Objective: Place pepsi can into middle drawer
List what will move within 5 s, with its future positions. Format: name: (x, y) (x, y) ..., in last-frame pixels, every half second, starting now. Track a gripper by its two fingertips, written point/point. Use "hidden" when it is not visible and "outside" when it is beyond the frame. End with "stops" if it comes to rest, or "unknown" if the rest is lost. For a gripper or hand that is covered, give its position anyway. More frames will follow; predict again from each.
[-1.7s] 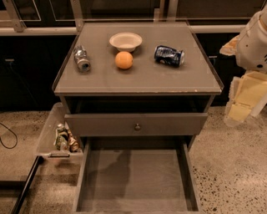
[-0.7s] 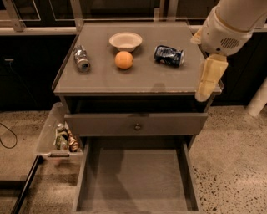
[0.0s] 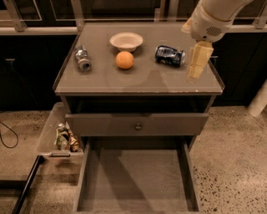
robot gripper with yellow fingers: (191, 81)/(182, 30) (188, 79)/(189, 31) (185, 77)/(195, 31) (180, 75)/(196, 35) (175, 73)/(193, 38) (171, 74)/(187, 42) (167, 74)/(180, 46) (166, 72)/(178, 48) (166, 68)/(175, 50) (166, 65)/(174, 50) (165, 63)/(173, 48)

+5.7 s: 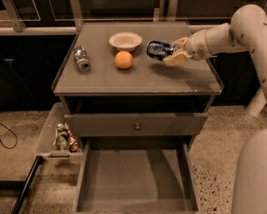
blue pepsi can: (162, 51) (167, 56) (173, 67) (181, 86) (188, 98) (191, 107) (182, 127) (172, 146) (163, 153) (154, 158) (147, 163)
robot gripper with yellow fingers: (163, 61)/(171, 44) (169, 67)/(175, 47) (176, 79)/(180, 56) (184, 99)/(187, 75) (191, 112)/(194, 88) (193, 121)/(197, 98) (184, 140)/(188, 118) (174, 158)/(177, 137) (165, 165)/(167, 144) (156, 168)/(159, 149) (150, 173)/(154, 155)

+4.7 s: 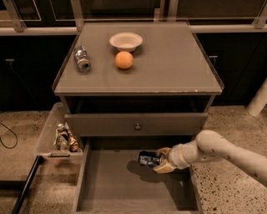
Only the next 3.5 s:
blue pepsi can: (151, 159) (146, 164) (144, 167) (144, 169) (143, 171) (146, 174) stops
robot gripper with yellow fingers: (153, 170)/(157, 151) (148, 174)/(152, 156) (146, 176)/(150, 159) (145, 178)/(149, 160) (145, 180)/(148, 162) (147, 187)/(150, 158) (152, 193)/(154, 155) (164, 194)/(164, 151)

